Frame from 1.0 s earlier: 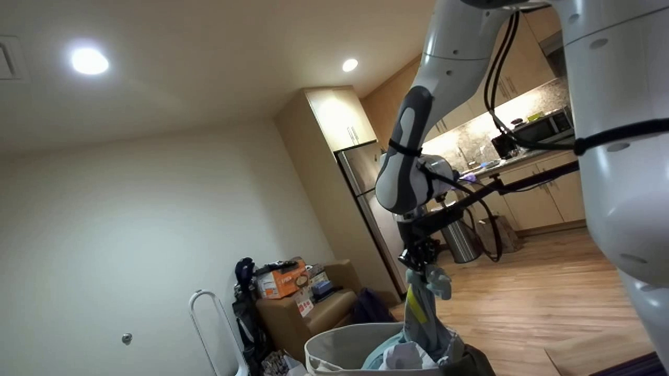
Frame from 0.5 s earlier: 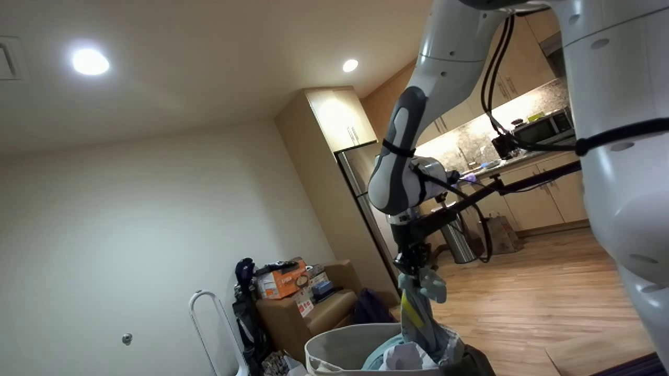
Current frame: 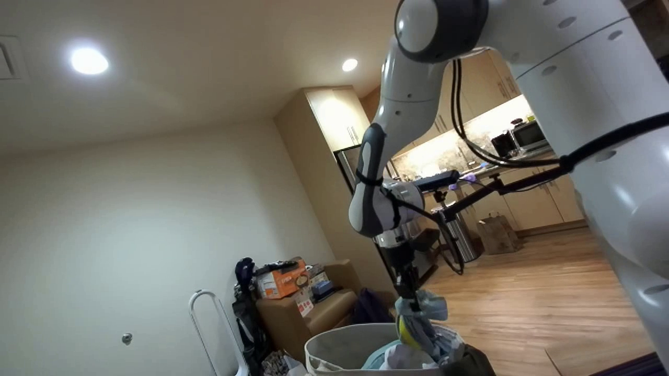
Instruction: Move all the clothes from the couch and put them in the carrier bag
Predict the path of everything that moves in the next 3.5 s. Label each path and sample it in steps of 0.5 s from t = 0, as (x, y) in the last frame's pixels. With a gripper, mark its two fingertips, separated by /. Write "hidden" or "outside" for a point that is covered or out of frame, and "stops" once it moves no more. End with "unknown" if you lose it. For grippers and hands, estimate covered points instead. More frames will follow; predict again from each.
light blue garment with yellow stripe: (419, 332) (415, 341) (411, 351) (408, 359) (412, 360) (415, 358) (416, 350) (416, 350)
gripper: (418, 307)/(417, 308) (448, 322)/(447, 324) (415, 340)/(415, 342) (408, 361)/(408, 363) (417, 361)/(418, 363) (420, 358)/(423, 368) (395, 332)/(397, 343) (378, 312)/(378, 315)

